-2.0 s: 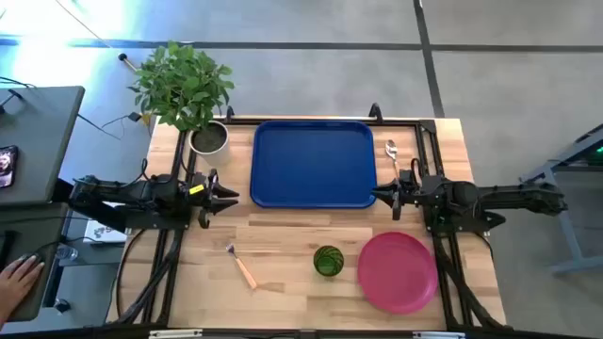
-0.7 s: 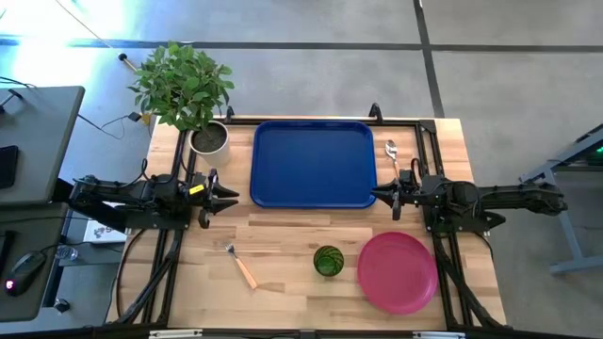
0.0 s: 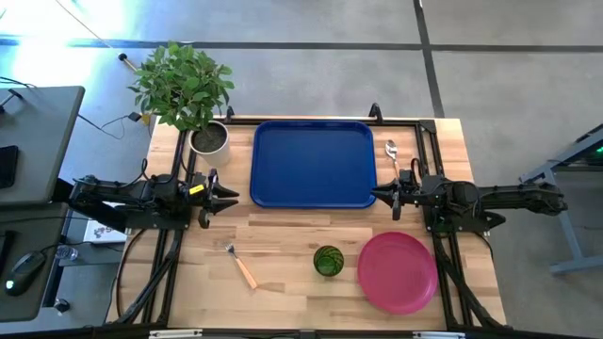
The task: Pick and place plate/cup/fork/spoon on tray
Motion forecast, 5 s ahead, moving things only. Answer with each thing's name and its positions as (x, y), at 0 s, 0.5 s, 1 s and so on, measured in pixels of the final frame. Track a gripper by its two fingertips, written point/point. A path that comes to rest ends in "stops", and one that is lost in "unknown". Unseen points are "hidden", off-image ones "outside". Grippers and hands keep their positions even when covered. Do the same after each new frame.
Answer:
robot's left gripper: (239, 196)/(238, 202) (239, 196)/(238, 202) (239, 196)/(238, 202) (239, 195)/(237, 200) (232, 186)/(230, 189) (230, 183)/(228, 186) (230, 193)/(227, 195) (242, 197)/(241, 199) (246, 221)/(247, 224) (233, 255)/(238, 256) (228, 273)/(234, 272)

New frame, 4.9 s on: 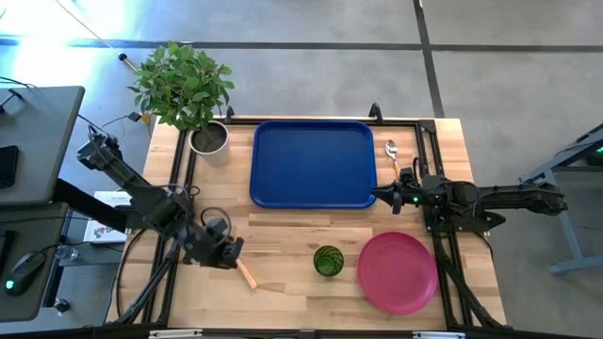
fork with wooden handle: (241, 266) (241, 266) (241, 266) (241, 266) (241, 266) (241, 266) (241, 266) (241, 266) (243, 267) (252, 263) (270, 246)
robot's left gripper: (230, 268)/(236, 268) (224, 280)/(231, 279) (235, 271)/(242, 269) (240, 266)/(247, 265) (234, 266)/(244, 264) (239, 265)/(249, 262) (235, 269)/(245, 266) (235, 269)/(246, 266) (239, 268)/(242, 267) (244, 265)/(247, 265) (266, 248)/(269, 248)

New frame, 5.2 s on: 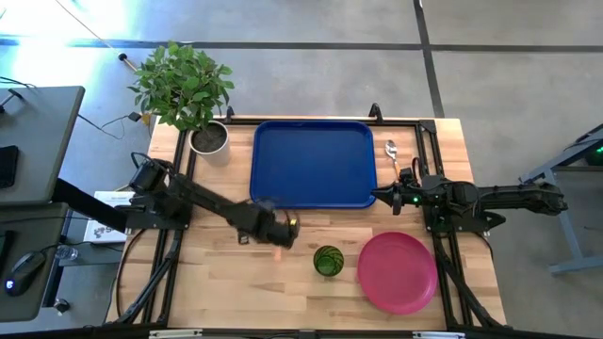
fork with wooden handle: (278, 235) (280, 201) (275, 172) (269, 163) (267, 164) stops
robot's left gripper: (274, 235)/(277, 234) (278, 198)/(280, 198) (274, 171)/(276, 171) (267, 162)/(269, 163) (266, 165)/(269, 165) (264, 168)/(266, 168) (266, 171)/(268, 171) stops

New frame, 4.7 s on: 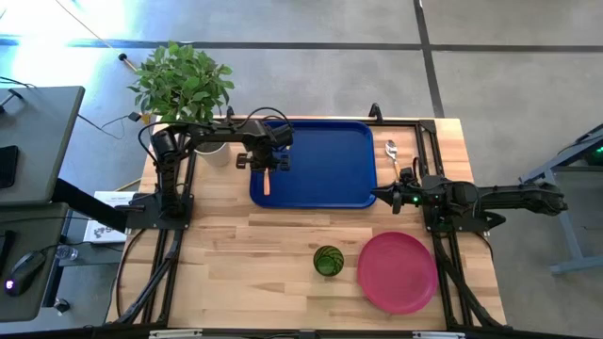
pink plate: (397, 272) (397, 272) (397, 272) (397, 272) (397, 272) (397, 272) (397, 272) (394, 273) (391, 276) (394, 268) (384, 236)
robot's left gripper: (263, 173)/(268, 173) (263, 172)/(268, 173) (272, 165)/(277, 166) (286, 174)/(290, 176) (300, 195)/(303, 198) (298, 205)/(301, 208) (298, 204)/(301, 208) (298, 203)/(301, 207) (299, 201)/(301, 206) (296, 196)/(298, 201) (296, 184)/(297, 190)
robot's right gripper: (371, 192)/(372, 190) (371, 191)/(372, 189) (372, 187)/(373, 185) (391, 196)/(391, 192) (396, 218)/(396, 210) (396, 228)/(396, 220) (387, 236)/(387, 228) (386, 240)/(386, 232) (390, 241)/(390, 241) (403, 236)/(403, 236) (411, 203)/(411, 203)

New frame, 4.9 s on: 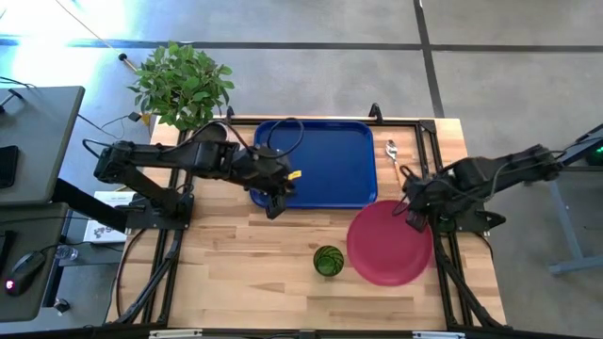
pink plate: (389, 243) (362, 209) (334, 175) (321, 161) (317, 160) (314, 159) (313, 163) stops
robot's left gripper: (296, 187)/(297, 192) (293, 177)/(294, 183) (283, 173)/(285, 179) (274, 161)/(276, 167) (271, 148)/(274, 153) stops
robot's right gripper: (410, 210)/(410, 210) (398, 178)/(398, 178) (364, 157)/(364, 157) (347, 152)/(347, 152) (344, 156)/(344, 156) (343, 156)/(343, 156) (341, 158)/(341, 158) (343, 162)/(343, 162) (343, 162)/(343, 162) (341, 160)/(347, 160) (343, 150)/(348, 151)

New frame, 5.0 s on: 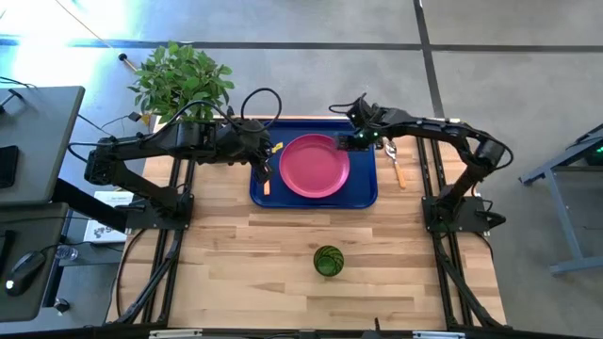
robot's left gripper: (270, 147)/(274, 152) (271, 150)/(275, 156) (287, 171)/(290, 180) (305, 207)/(307, 217) (308, 230)/(311, 239) (320, 236)/(324, 243) (319, 237)/(323, 244) (317, 244)/(321, 252) (316, 242)/(320, 250) (317, 245)/(320, 251) (320, 242)/(320, 242)
robot's right gripper: (343, 150)/(348, 151) (342, 142)/(347, 142) (346, 141)/(349, 140) (350, 143)/(352, 142) (351, 148)/(354, 146) (352, 151)/(355, 149) stops

